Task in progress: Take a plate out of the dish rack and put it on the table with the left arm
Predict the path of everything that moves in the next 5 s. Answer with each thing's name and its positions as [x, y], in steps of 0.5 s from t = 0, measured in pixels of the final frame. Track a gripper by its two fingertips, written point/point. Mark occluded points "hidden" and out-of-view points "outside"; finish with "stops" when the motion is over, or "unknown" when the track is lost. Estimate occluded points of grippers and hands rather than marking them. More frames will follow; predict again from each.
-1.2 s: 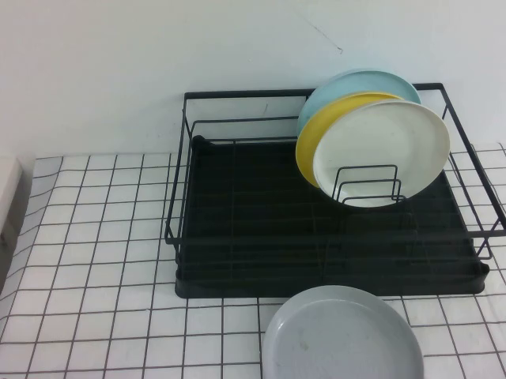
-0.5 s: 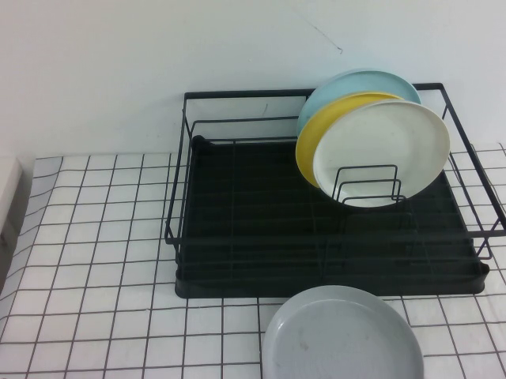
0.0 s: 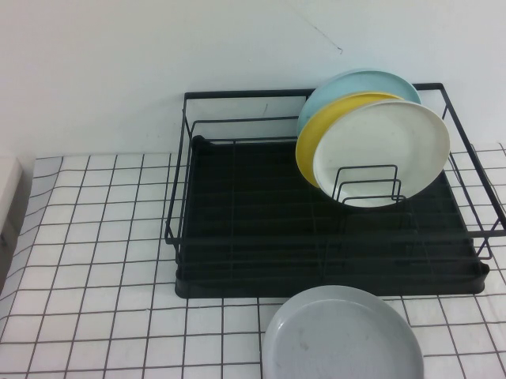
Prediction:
white plate: [381, 154] [381, 154] [381, 154] [381, 154] [381, 154] [381, 154] [381, 154] [381, 154] [382, 154] [382, 155] [397, 59]
robot's left gripper: outside outside outside outside outside [8, 237]/[8, 237] [196, 132]/[196, 132] [299, 119]/[308, 133] [329, 127]/[344, 150] [328, 133]/[333, 140] [333, 47]/[335, 49]

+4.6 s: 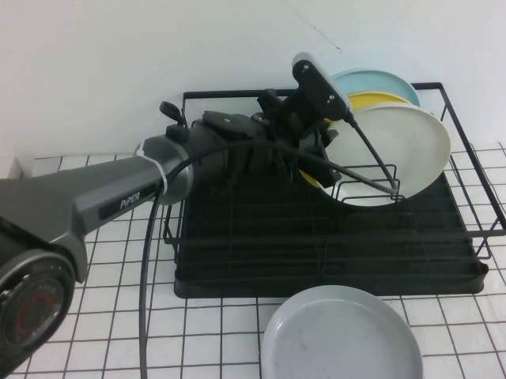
white plate: [383, 155] [401, 35] [396, 160] [382, 311] [359, 323] [347, 337] [344, 347] stops
robot's left gripper: [331, 131]/[333, 134] [332, 8]/[335, 10] [369, 87]/[371, 88] [299, 292]/[301, 293] [285, 306]/[287, 307] [270, 313]/[304, 330] [274, 267]/[276, 268] [171, 150]/[171, 151] [59, 217]/[59, 217] [87, 296]/[87, 296] [74, 347]/[74, 347]

